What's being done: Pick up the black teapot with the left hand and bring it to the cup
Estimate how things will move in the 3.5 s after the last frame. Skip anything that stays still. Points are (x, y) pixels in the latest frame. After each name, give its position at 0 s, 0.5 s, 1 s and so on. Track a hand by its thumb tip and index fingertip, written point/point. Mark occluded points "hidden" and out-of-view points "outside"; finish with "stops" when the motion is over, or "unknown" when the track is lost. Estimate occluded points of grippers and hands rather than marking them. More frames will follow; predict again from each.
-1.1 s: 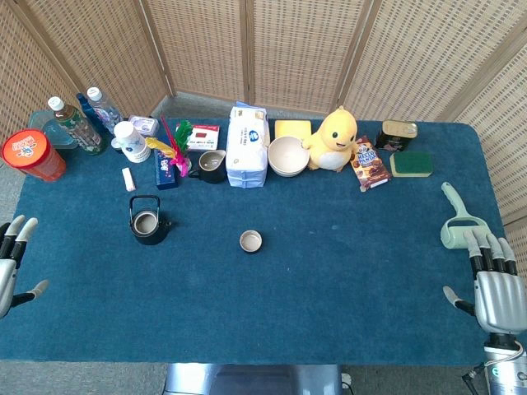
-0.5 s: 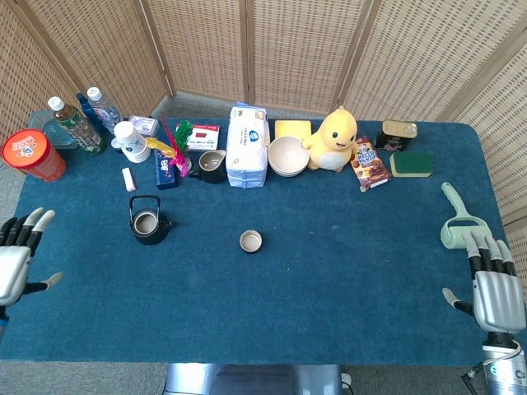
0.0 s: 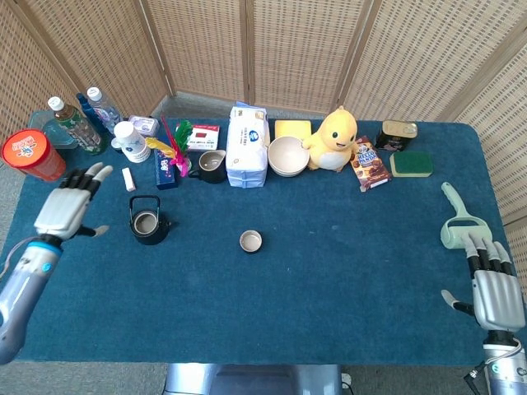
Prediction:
black teapot: (149, 224) (149, 224) (149, 224) (149, 224) (149, 224) (157, 224) (176, 221) (206, 225)
left robot hand: (107, 228)/(110, 168) (141, 216)/(148, 161) (152, 211)/(157, 159) (156, 210)/(160, 164) (155, 211)/(158, 184) (161, 213)/(165, 199) (177, 213)/(182, 200) (208, 218)/(213, 206)
right robot hand: (443, 291)/(464, 235) (452, 286)/(478, 230) (459, 282)/(485, 228) (459, 282)/(486, 228) (458, 283)/(484, 228) (457, 284)/(483, 229) (456, 285)/(483, 230) (459, 283)/(488, 229)

